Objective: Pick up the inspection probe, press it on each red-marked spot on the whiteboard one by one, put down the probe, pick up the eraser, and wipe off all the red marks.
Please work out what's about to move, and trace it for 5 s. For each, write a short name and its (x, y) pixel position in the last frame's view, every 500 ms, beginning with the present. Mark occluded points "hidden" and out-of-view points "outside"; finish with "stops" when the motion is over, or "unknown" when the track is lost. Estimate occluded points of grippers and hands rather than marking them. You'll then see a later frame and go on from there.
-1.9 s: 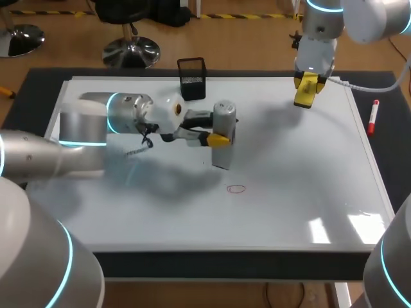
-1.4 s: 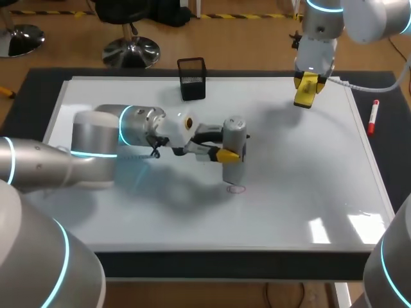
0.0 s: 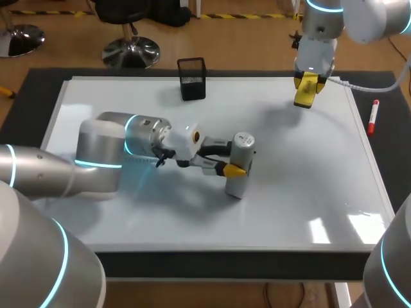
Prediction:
grey inspection probe: (240, 165) (238, 165) (239, 165) (239, 164) (233, 151) (214, 129) (189, 109) (164, 96) (149, 92) (148, 89) (148, 88)
robot's left gripper: (246, 159) (245, 160) (245, 161) (246, 160) (240, 145) (219, 122) (191, 100) (164, 87) (151, 84) (150, 81) (150, 80)

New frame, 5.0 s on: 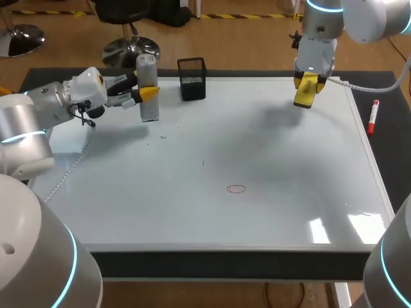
yellow whiteboard eraser: (306, 90) (293, 93) (261, 104) (237, 125) (225, 151) (224, 174) (222, 176) (219, 175) (219, 189) (228, 192) (238, 195)
robot's right gripper: (309, 88) (297, 90) (261, 100) (237, 117) (221, 149) (223, 171) (222, 172) (218, 170) (217, 183) (222, 188) (236, 191)

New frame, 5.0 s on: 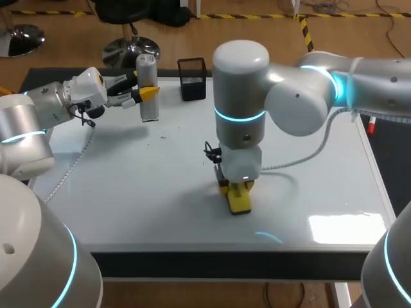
yellow whiteboard eraser: (238, 195) (246, 194) (253, 193) (261, 193) (261, 168) (260, 143) (258, 122) (253, 110) (247, 99) (243, 92) (243, 93)
robot's right gripper: (236, 191) (252, 193) (259, 192) (260, 188) (256, 168) (261, 148) (259, 117) (253, 92) (245, 89) stops

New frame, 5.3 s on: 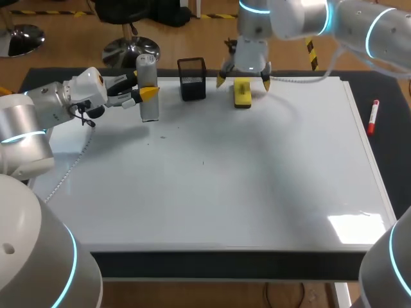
grey inspection probe: (148, 88) (148, 88) (148, 88) (148, 88) (148, 88) (148, 88) (148, 88) (148, 87) (154, 61) (162, 39) (179, 34)
robot's left gripper: (150, 80) (150, 80) (150, 80) (150, 80) (150, 80) (150, 80) (150, 80) (150, 79) (153, 54) (164, 30) (182, 26)
robot's right gripper: (243, 89) (251, 81) (271, 69) (290, 59) (307, 60) (317, 66) stops

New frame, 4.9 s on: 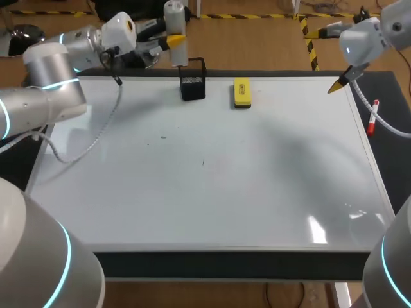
grey inspection probe: (177, 34) (189, 36) (190, 43) (191, 50) (192, 56) (191, 61) (191, 62) (191, 66) stops
robot's left gripper: (178, 26) (192, 28) (196, 33) (194, 41) (194, 48) (193, 54) (194, 53) (196, 52) (190, 45) (177, 47) (165, 55)

